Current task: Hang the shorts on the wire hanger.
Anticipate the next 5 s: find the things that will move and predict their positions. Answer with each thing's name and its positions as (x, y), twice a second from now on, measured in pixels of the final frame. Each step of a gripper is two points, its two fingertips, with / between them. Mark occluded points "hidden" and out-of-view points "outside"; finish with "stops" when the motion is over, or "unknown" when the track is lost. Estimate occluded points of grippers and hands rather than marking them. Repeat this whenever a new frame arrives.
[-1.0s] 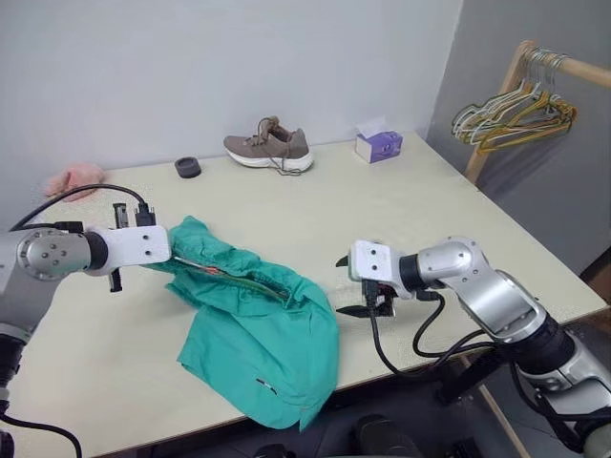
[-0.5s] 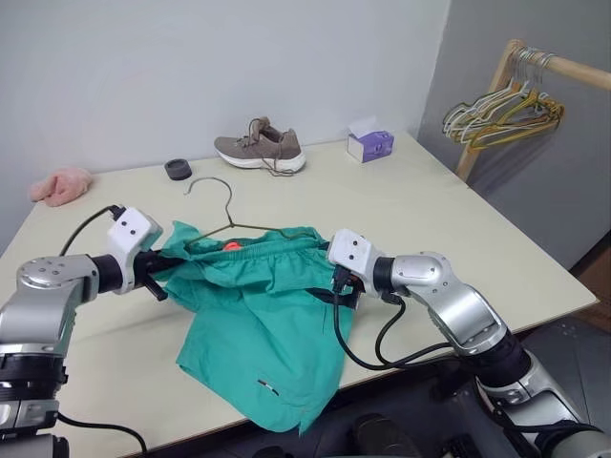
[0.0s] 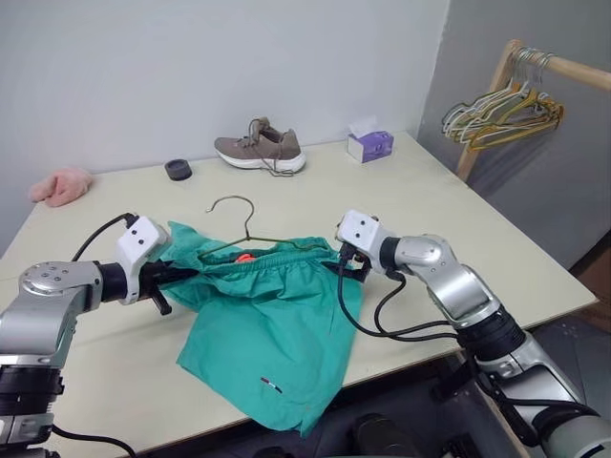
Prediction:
teal green shorts: (269, 323) (269, 324) (268, 325) (272, 325) (298, 308) (403, 280) (537, 263) (583, 257) (583, 233) (576, 233) (566, 242)
olive wire hanger: (256, 244) (257, 248) (258, 250) (265, 242) (327, 219) (451, 198) hidden hidden hidden hidden hidden
left gripper: (199, 270)/(198, 274) (200, 272)/(199, 275) (200, 273)/(199, 276) (185, 235)/(200, 256) (166, 215)/(188, 229) (297, 223)/(311, 244) (358, 210)/(374, 235) (388, 198)/(403, 230) (399, 191)/(413, 227) (409, 202)/(423, 237) (374, 182)/(393, 212)
right gripper: (334, 239)/(320, 262) (325, 244)/(316, 268) (309, 261)/(306, 270) (319, 261)/(317, 269) (363, 258)/(361, 265) (453, 253)/(452, 258) outside outside outside outside outside

